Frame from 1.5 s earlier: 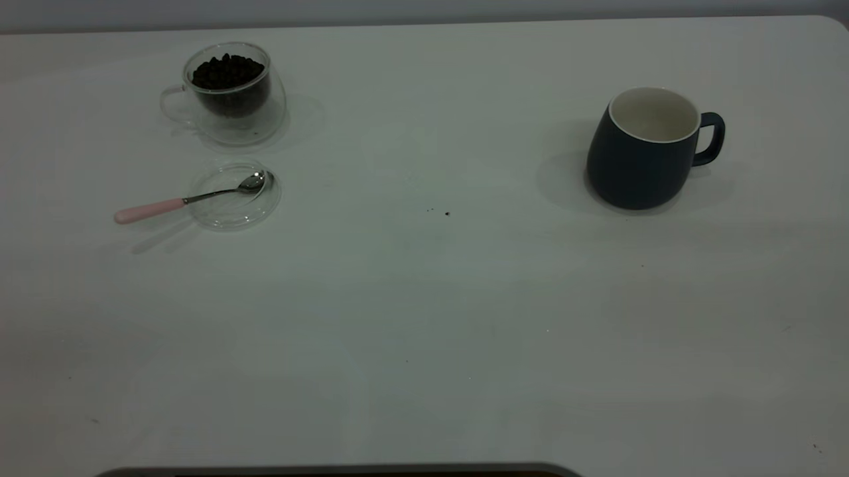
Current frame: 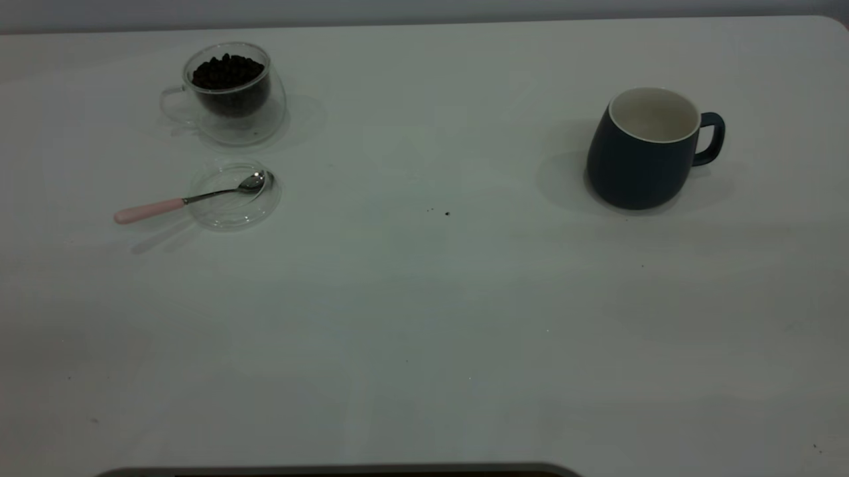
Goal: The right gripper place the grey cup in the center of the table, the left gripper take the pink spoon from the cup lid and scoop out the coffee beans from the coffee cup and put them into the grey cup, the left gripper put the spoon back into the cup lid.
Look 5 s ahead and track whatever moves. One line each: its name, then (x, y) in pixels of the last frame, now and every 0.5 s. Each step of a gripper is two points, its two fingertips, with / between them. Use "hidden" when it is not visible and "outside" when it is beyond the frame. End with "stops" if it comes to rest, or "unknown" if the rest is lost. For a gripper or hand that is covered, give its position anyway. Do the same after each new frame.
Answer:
dark grey mug: (649, 147) (649, 147) (649, 147) (649, 147) (649, 147) (649, 147) (638, 148) (559, 156) (459, 157) (443, 155) (438, 154)
robot's right gripper: outside outside outside outside (768, 117)/(806, 77) (767, 147)/(777, 101) (708, 165)/(704, 118) (614, 174)/(610, 127) (479, 163)/(495, 116) (455, 70)/(479, 23) outside

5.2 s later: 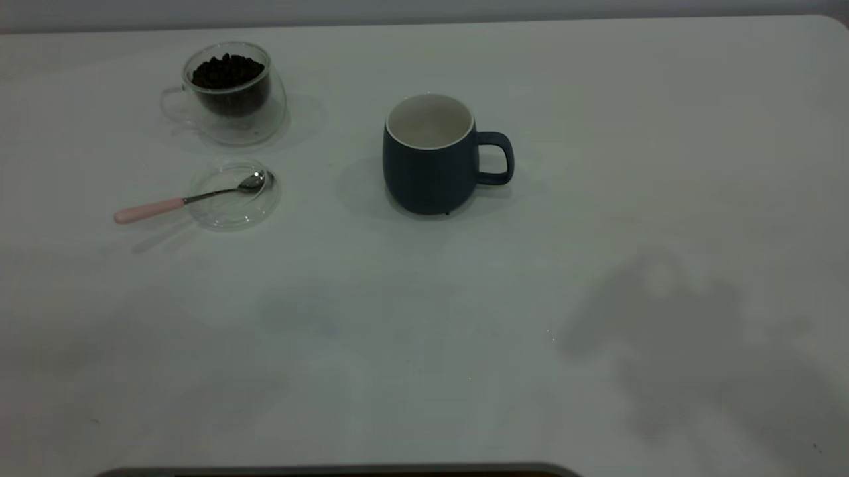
robot's left gripper: outside outside outside outside outside outside outside outside outside outside outside/(3, 15)

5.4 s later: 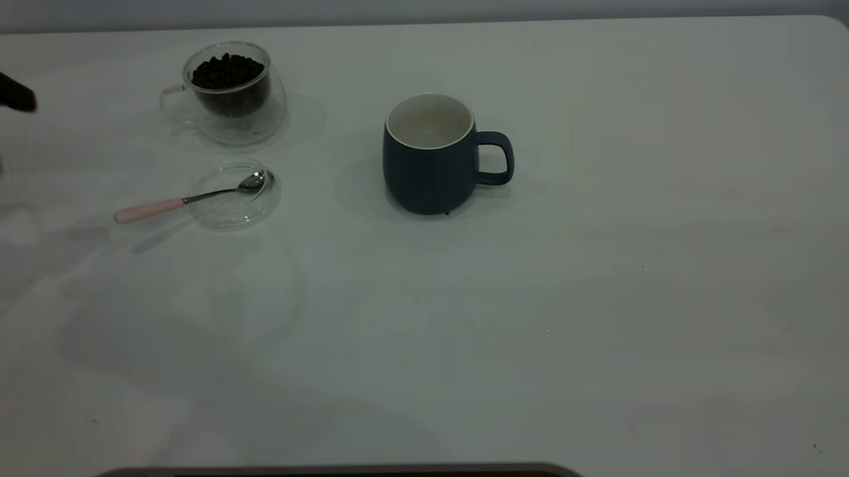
pink-handled spoon: (194, 199) (194, 199) (194, 199) (194, 199) (194, 198) (195, 196) (192, 193) (180, 185) (147, 145) (100, 11) (127, 46)
robot's left gripper: outside/(29, 98) (79, 228)/(103, 174) (131, 244)/(140, 194) (138, 238)/(144, 191) (145, 226)/(150, 194) (146, 217)/(148, 208) (146, 217)/(148, 208) (131, 204)/(134, 196) (82, 158)/(86, 150) outside (45, 20)/(48, 15)

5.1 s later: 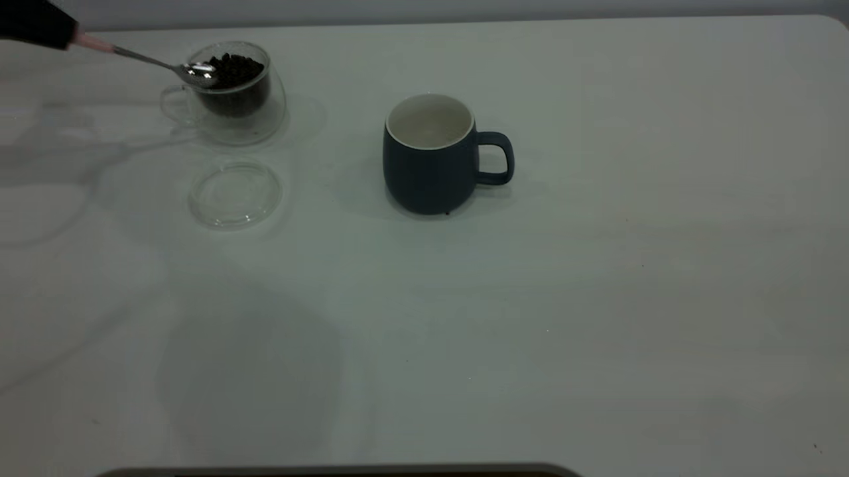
pink-handled spoon: (134, 54) (169, 39) (172, 49) (176, 60) (179, 70) (174, 66) (170, 61) (158, 58) (154, 56) (159, 58) (167, 63)
robot's left gripper: (69, 34)/(71, 29) (116, 16)/(120, 15) (144, 25)/(147, 25) (133, 45)/(138, 42) (130, 59)/(135, 53) (105, 62)/(107, 54) (118, 58)/(120, 50) (100, 56)/(102, 48) (100, 55)/(102, 48) (100, 55)/(102, 49) (128, 75)/(130, 70)

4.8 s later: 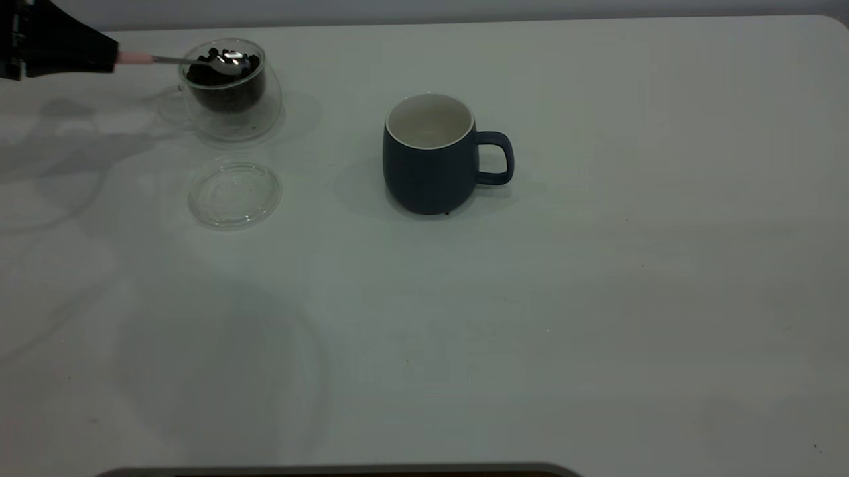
pink-handled spoon: (166, 60) (169, 70) (161, 60) (161, 58) (161, 52) (156, 37) (178, 15) (237, 6) (280, 17) (306, 36) (333, 55)
robot's left gripper: (115, 59)/(117, 53) (116, 65)/(118, 59) (108, 59)/(110, 51) (109, 57)/(111, 49) (110, 49)/(111, 39) (109, 47)/(110, 37) (110, 14)/(112, 3) outside (247, 8)/outside (254, 60)/(257, 50) (265, 41)/(268, 31)

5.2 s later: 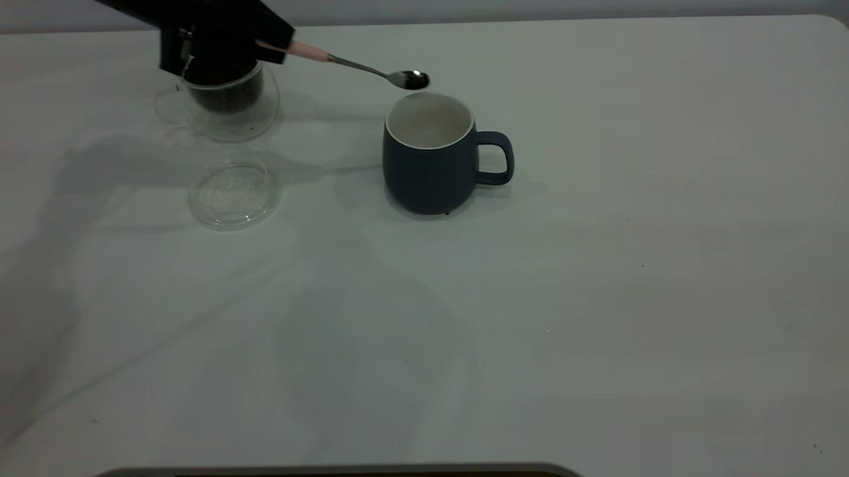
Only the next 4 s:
pink-handled spoon: (344, 62) (357, 83) (358, 74) (325, 47) (199, 94) (107, 136) (150, 158) (177, 172) (186, 174)
robot's left gripper: (291, 50)/(295, 40) (304, 67)/(307, 60) (306, 61)/(307, 60) outside (51, 29)/(54, 20) (39, 141)/(42, 132) (109, 167)/(111, 158) (102, 169)/(104, 160) (127, 173)/(130, 166)

